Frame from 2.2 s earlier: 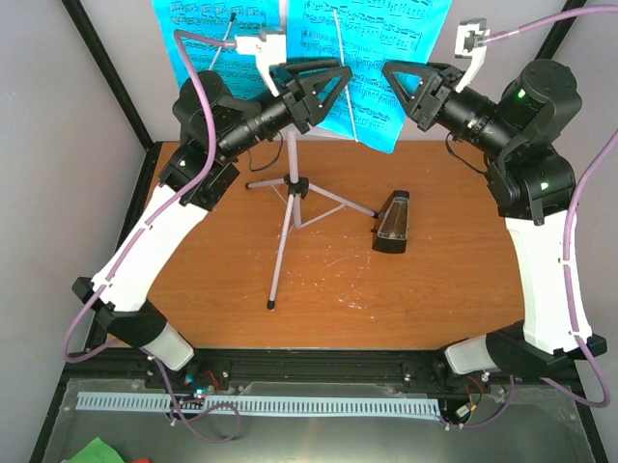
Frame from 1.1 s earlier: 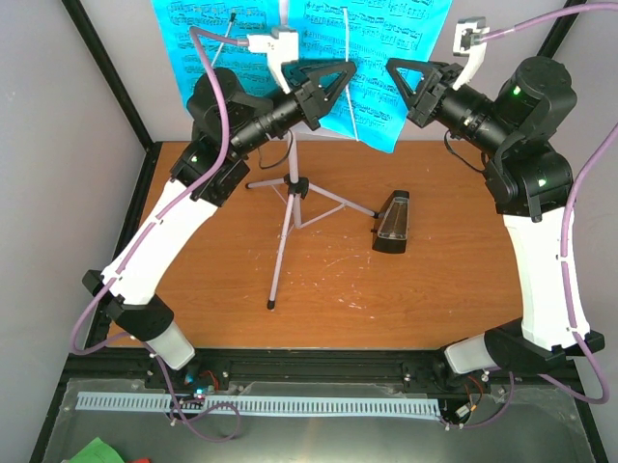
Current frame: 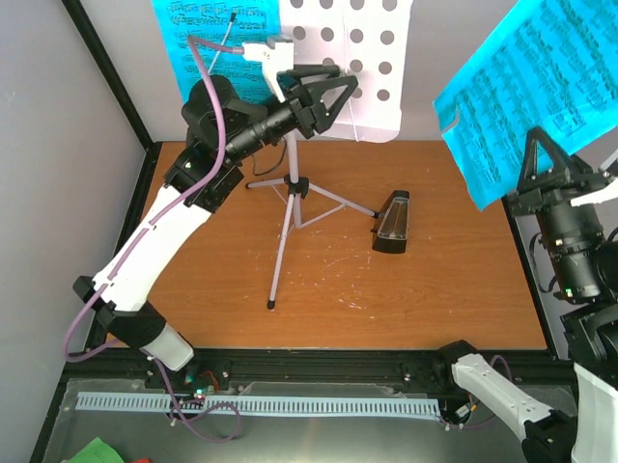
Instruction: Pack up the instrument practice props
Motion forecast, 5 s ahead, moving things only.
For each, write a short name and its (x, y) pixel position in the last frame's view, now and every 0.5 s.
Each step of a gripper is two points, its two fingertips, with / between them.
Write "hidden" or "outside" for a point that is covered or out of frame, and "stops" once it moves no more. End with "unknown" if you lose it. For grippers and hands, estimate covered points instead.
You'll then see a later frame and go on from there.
blue music sheet: (536, 89) (445, 199) (380, 257) (354, 284) (347, 286) (341, 287) (340, 287) (347, 282) (358, 274) stops
blue music sheet: (224, 54) (224, 54) (224, 54) (224, 54) (224, 54) (224, 54) (192, 58) (184, 63) (213, 67) stops
pale pink music stand: (289, 130) (289, 130) (289, 130) (289, 130) (289, 130) (288, 130) (260, 130) (248, 134) (268, 134) stops
robot's left gripper: (337, 71)/(355, 81) (316, 169)/(325, 200) (279, 251)/(298, 263) (269, 246)/(291, 247) (277, 231)/(294, 230) (289, 215)/(296, 215) (272, 215)/(277, 215) (279, 217)/(284, 216) (294, 218)/(314, 214) (241, 206)/(266, 207) (245, 203)/(259, 221)
robot's right gripper: (532, 127)/(534, 127) (450, 222)/(451, 222) (380, 296)/(381, 296) (369, 292)/(370, 292) (363, 283)/(379, 284) (374, 273)/(405, 276) (376, 275)/(407, 279) (376, 273)/(407, 277) (377, 268)/(409, 273) (354, 230)/(377, 226) (325, 149)/(337, 138)

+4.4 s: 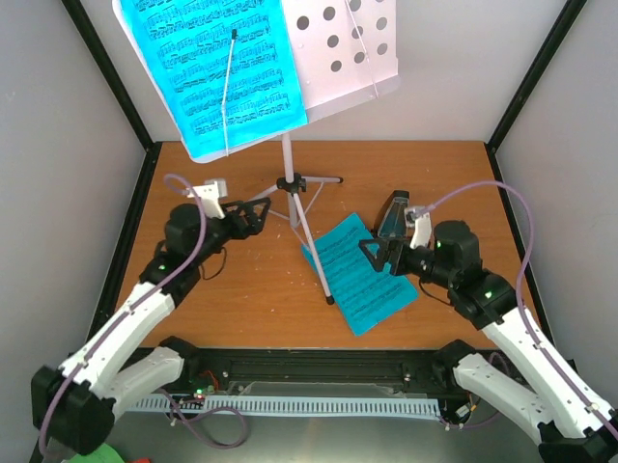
blue music sheet: (213, 67) (213, 67) (213, 67) (213, 67) (213, 67) (214, 65) (215, 63) (215, 62) (216, 61) (217, 60) (256, 56)
robot's left gripper: (245, 204)/(271, 201) (247, 206)/(262, 221) (234, 166)/(243, 192) (220, 127)/(240, 140) (216, 114)/(238, 123) (217, 106)/(237, 114) (217, 91)/(233, 95) (220, 88)/(234, 89) (230, 86)/(239, 86) (232, 92)/(233, 93) (235, 94)/(236, 95)
robot's right gripper: (360, 243)/(386, 241) (328, 163)/(341, 153) (305, 109)/(316, 104) (293, 94)/(305, 90) (286, 95)/(298, 92) (275, 88)/(280, 87) (276, 87)/(277, 87) (276, 87)/(276, 87) (276, 87)/(277, 87) (277, 86)/(278, 86) (293, 83)/(294, 83)

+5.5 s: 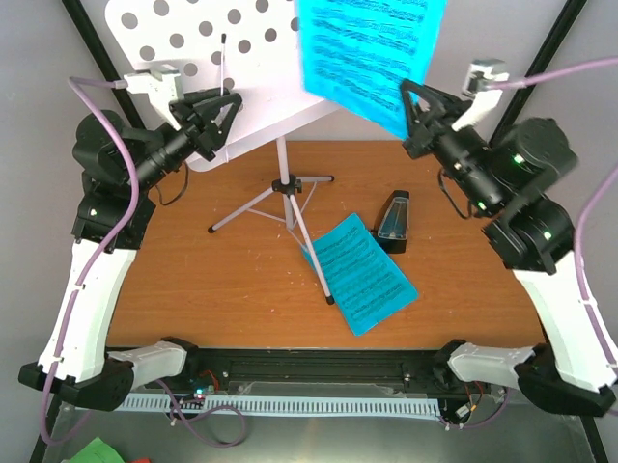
blue music sheet: (370, 46) (399, 95) (348, 208) (334, 260) (352, 261) (363, 261) (362, 262) (362, 263) (362, 263) (362, 264) (361, 269)
robot's left gripper: (226, 91)/(239, 97) (213, 114)/(244, 136) (183, 175)/(213, 200) (211, 234)/(232, 239) (235, 241)/(253, 242) (239, 242)/(256, 243) (251, 245)/(266, 242) (297, 233)/(313, 229) (308, 226)/(320, 223) (308, 223)/(312, 222) (293, 239)/(297, 239)
robot's right gripper: (403, 83)/(405, 83) (421, 151)/(422, 151) (376, 247)/(376, 247) (373, 287)/(374, 287) (392, 279)/(393, 279) (394, 279)/(395, 279) (386, 271)/(418, 275) (397, 249)/(433, 258) (391, 249)/(425, 258) (385, 247)/(419, 253) (380, 249)/(413, 253)

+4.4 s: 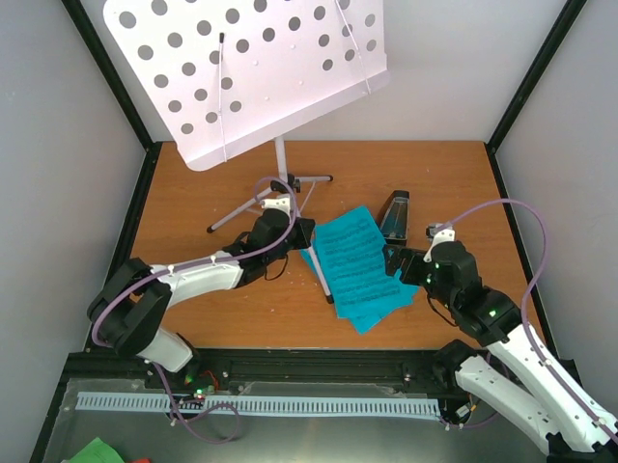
blue music sheet: (362, 263) (361, 268) (360, 273) (359, 278) stops
pale pink music stand: (260, 135) (266, 141) (273, 148) (280, 154) (280, 154) (281, 151) (282, 148) stops
robot's left gripper: (308, 222)/(312, 222) (294, 236)/(298, 236) (299, 255)/(302, 257) (280, 227)/(296, 235) (284, 234)/(292, 237) (287, 232)/(291, 233) (283, 222)/(296, 230) (278, 239)/(289, 244) (279, 241)/(287, 245) (278, 243)/(287, 246) (274, 244)/(283, 248)
robot's right gripper: (385, 246)/(420, 253) (381, 248)/(415, 253) (373, 254)/(404, 254) (371, 257)/(401, 256) (361, 255)/(389, 254) (356, 253)/(383, 251) (333, 232)/(356, 228) (301, 213)/(313, 210) (295, 213)/(302, 211) (298, 211)/(301, 209) (304, 208)/(308, 199)

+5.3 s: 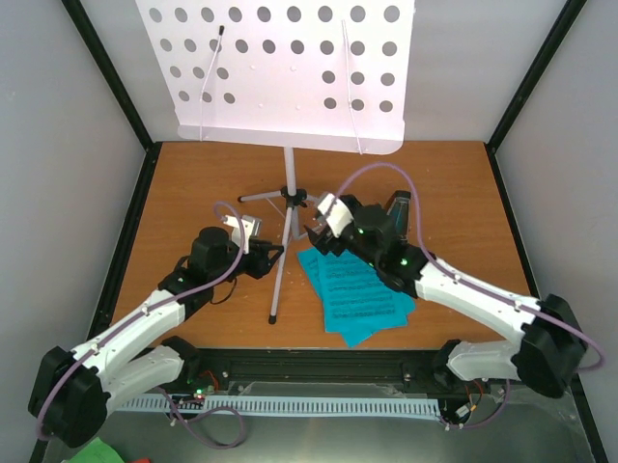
robot's right gripper: (306, 226)/(331, 198) (315, 199)/(341, 203) (305, 188)/(313, 211) (302, 195)/(305, 211) (300, 201)/(301, 208) (302, 203)/(303, 207) (307, 206)/(309, 206) (305, 207)/(308, 204) (306, 206)/(327, 185) (316, 190)/(330, 197) (309, 194)/(313, 215)

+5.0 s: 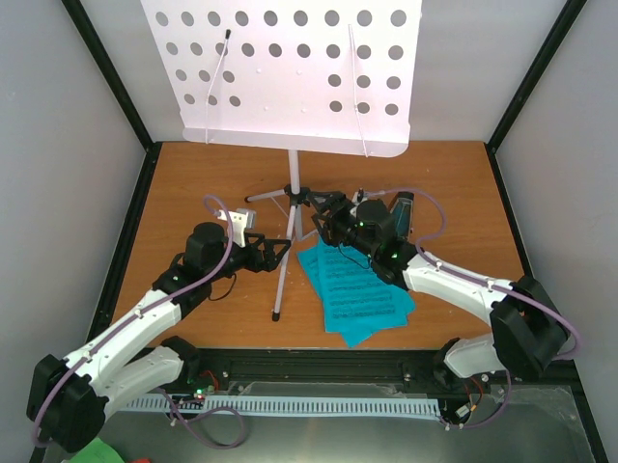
blue music sheet: (355, 287) (355, 287) (355, 287) (355, 287) (355, 287) (355, 287) (355, 287) (355, 287) (355, 287) (355, 288) (348, 302)
blue music sheet: (359, 278) (359, 278) (359, 278) (359, 278) (359, 278) (359, 278) (359, 278) (359, 278) (359, 278) (359, 279) (352, 291)
pale pink music stand: (290, 144) (290, 143) (290, 143) (291, 143) (292, 143) (293, 144) (293, 144) (293, 144) (292, 144) (284, 142) (273, 133)
robot's left gripper: (264, 237)/(290, 243) (263, 237)/(289, 243) (264, 238)/(290, 244) (264, 236)/(290, 242) (266, 236)/(292, 241) (274, 235)/(293, 239) (282, 236)/(296, 239) (285, 236)/(297, 239) (293, 234)/(297, 236) (291, 232)/(295, 234) (276, 215)/(280, 217)
robot's right gripper: (309, 194)/(313, 215) (304, 196)/(306, 208) (305, 199)/(306, 206) (307, 200)/(308, 201) (304, 204)/(322, 197) (320, 181)/(334, 170) (296, 156)/(303, 142) (290, 148)/(296, 135) (288, 143)/(290, 136) (284, 146)/(287, 139) (267, 153)/(270, 146)

